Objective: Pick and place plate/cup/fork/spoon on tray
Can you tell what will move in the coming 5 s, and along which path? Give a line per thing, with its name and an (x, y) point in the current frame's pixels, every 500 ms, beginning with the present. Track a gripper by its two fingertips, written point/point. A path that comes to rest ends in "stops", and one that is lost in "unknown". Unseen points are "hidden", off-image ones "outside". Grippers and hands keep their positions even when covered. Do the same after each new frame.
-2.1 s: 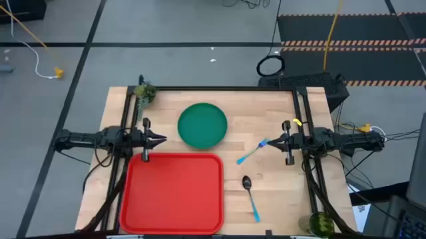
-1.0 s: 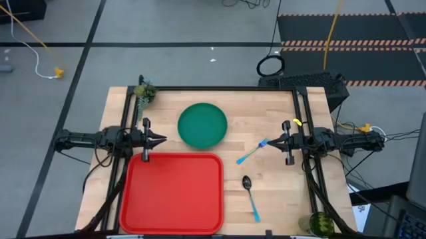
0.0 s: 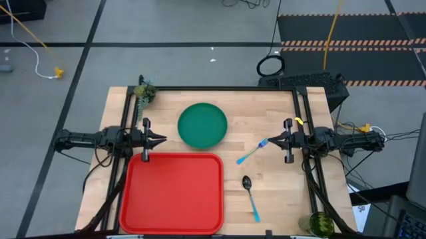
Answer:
robot's right gripper: (267, 141)/(267, 141) (267, 141)/(267, 141) (267, 141)/(267, 141) (278, 138)/(278, 138) (275, 130)/(275, 130) (280, 139)/(280, 139) (292, 177)/(292, 177) (317, 215)/(317, 215) (320, 223)/(319, 221) (315, 218)/(313, 210) (316, 211)/(313, 203)

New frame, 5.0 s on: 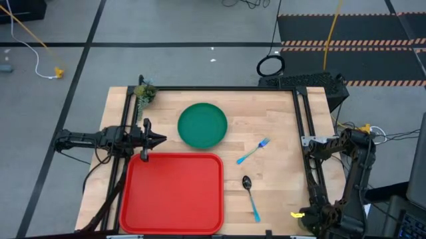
green glass cup: (315, 224) (310, 222) (296, 213) (272, 197) (240, 179) (220, 170) (217, 164) (214, 159) (214, 160) (211, 159) (210, 159)
robot's right gripper: (315, 210)/(313, 203) (310, 208)/(310, 207) (301, 202)/(301, 202) (280, 185)/(280, 185) (245, 165)/(245, 165) (221, 160)/(221, 160) (212, 149)/(212, 149) (220, 151)/(220, 151) (220, 154)/(220, 154) (219, 153)/(221, 152) (214, 152)/(216, 150)

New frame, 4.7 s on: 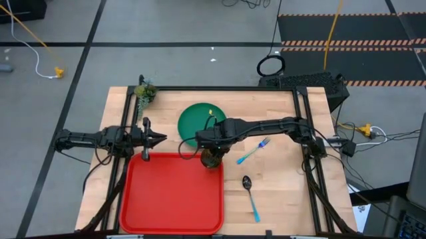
green round plate: (202, 125) (202, 125) (202, 125) (202, 125) (202, 125) (203, 125) (203, 125) (203, 125) (204, 125) (198, 120) (184, 121)
robot's left gripper: (167, 137)/(167, 139) (165, 135)/(165, 137) (173, 136)/(174, 137) (181, 136)/(180, 142) (186, 135)/(185, 142) (186, 137)/(184, 143) (188, 139)/(186, 145) (186, 137)/(183, 143) (189, 138)/(187, 141) (188, 139)/(188, 139) (176, 143)/(176, 144)
robot's right gripper: (217, 153)/(219, 151) (214, 148)/(216, 146) (224, 150)/(225, 147) (233, 158)/(234, 155) (244, 160)/(245, 157) (248, 158)/(248, 155) (249, 163)/(249, 160) stops

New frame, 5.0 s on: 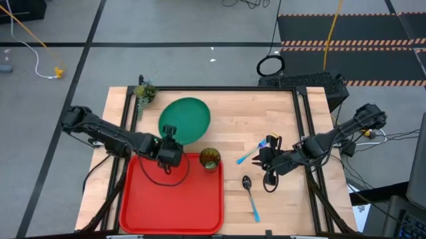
green round plate: (184, 121) (173, 141) (170, 165) (170, 184) (177, 187) (182, 187) stops
robot's left gripper: (176, 143)/(176, 144) (166, 166)/(166, 166) (158, 194)/(158, 194) (162, 210)/(162, 211) (168, 212)/(168, 212) (173, 212)/(173, 213) (172, 213)/(171, 218) (169, 216)/(168, 221) (181, 201)/(181, 206) (185, 180)/(185, 185) (179, 168)/(179, 172)
robot's right gripper: (252, 163)/(252, 160) (252, 175)/(252, 172) (251, 190)/(251, 187) (252, 201)/(252, 198) (257, 206)/(257, 203) (257, 209)/(257, 206) (257, 209)/(257, 206) (255, 206)/(255, 202) (250, 186)/(251, 183) (253, 159)/(254, 157) (250, 147)/(249, 144)

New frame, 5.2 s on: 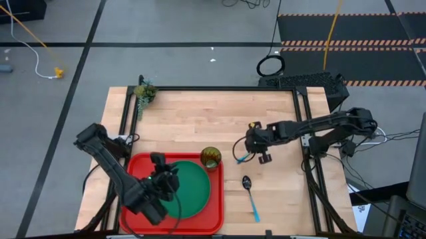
iridescent fork with blue handle: (254, 151) (254, 151) (253, 151) (253, 151) (246, 147) (236, 140) (226, 132) (219, 130) (214, 130) stops
robot's left gripper: (177, 163)/(178, 168) (170, 145)/(171, 149) (169, 136)/(171, 140) (173, 136)/(175, 141) (178, 141)/(180, 146) (186, 140)/(188, 145) (201, 135)/(204, 147) (206, 128)/(208, 140) (208, 125)/(210, 136) (208, 122)/(210, 132) (210, 127)/(211, 129)
robot's right gripper: (250, 147)/(249, 144) (254, 150)/(252, 144) (256, 151)/(254, 146) (255, 150)/(255, 148) (254, 146)/(254, 146) (249, 134)/(249, 134) (236, 129)/(236, 129) (221, 128)/(221, 128) stops

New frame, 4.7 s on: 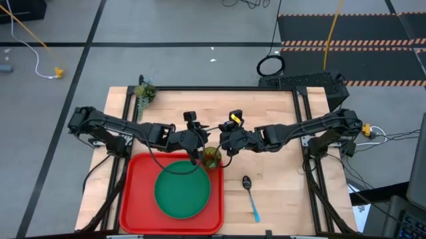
iridescent fork with blue handle: (213, 129) (212, 130) (205, 133) (184, 148) (158, 169) (143, 181) (144, 184) (146, 182) (147, 183) (148, 184) (151, 186)
robot's left gripper: (210, 125)/(211, 131) (210, 127)/(210, 128) (200, 130)/(201, 132) (175, 151)/(176, 153) (150, 173)/(151, 174) (132, 185)/(134, 186) (136, 188)/(139, 189) (144, 193)/(145, 194) (140, 183)/(142, 184) (143, 182)/(145, 183) (149, 185)/(150, 185)
robot's right gripper: (218, 128)/(218, 128) (218, 129)/(218, 129) (220, 136)/(220, 131) (232, 133)/(233, 127) (230, 134)/(231, 128) (230, 141)/(231, 134) (232, 150)/(232, 144) (232, 153)/(232, 146) (232, 156)/(232, 150) stops

